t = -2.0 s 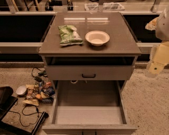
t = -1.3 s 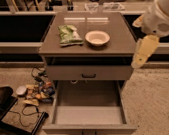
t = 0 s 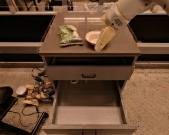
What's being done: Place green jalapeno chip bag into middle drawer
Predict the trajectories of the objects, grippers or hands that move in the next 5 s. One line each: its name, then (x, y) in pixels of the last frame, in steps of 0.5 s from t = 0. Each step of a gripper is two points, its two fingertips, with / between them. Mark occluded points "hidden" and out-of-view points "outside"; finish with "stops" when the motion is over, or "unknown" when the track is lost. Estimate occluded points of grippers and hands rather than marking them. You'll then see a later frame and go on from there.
robot gripper with beige fingers: (97, 50)/(96, 45) (91, 49)/(91, 44) (86, 46)/(85, 42) (79, 45)/(78, 41) (73, 45)/(73, 41) (69, 45)/(68, 39) (66, 43)/(65, 38) (65, 42)/(65, 39) stops

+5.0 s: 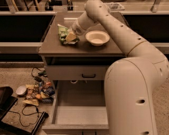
green jalapeno chip bag: (68, 35) (68, 35) (68, 35) (67, 35) (64, 33) (59, 24) (54, 15) (76, 11) (97, 15) (96, 18) (96, 22)
robot gripper with beige fingers: (65, 41)/(65, 39) (65, 41)/(65, 39) (65, 41)/(65, 39) (64, 40)/(64, 38) (63, 37)/(63, 35) (58, 28)/(58, 26) (52, 20)/(53, 17) (72, 16)/(74, 12) (91, 17)/(93, 13) (91, 21)/(93, 18) (91, 26)/(93, 22)

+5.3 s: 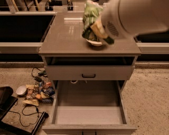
green jalapeno chip bag: (96, 24) (102, 49) (107, 75) (105, 79) (104, 82) (97, 92) (90, 98) (86, 101) (93, 103) (97, 104) (93, 110)
robot gripper with beige fingers: (91, 28)/(93, 24) (97, 53)/(98, 49) (102, 78)/(104, 74) (100, 82)/(102, 78) (99, 85)/(100, 82) (93, 96)/(95, 92) (86, 102)/(88, 99) (83, 104)/(84, 101) (90, 106)/(91, 103) (93, 106)/(94, 103) (92, 110)/(94, 106)

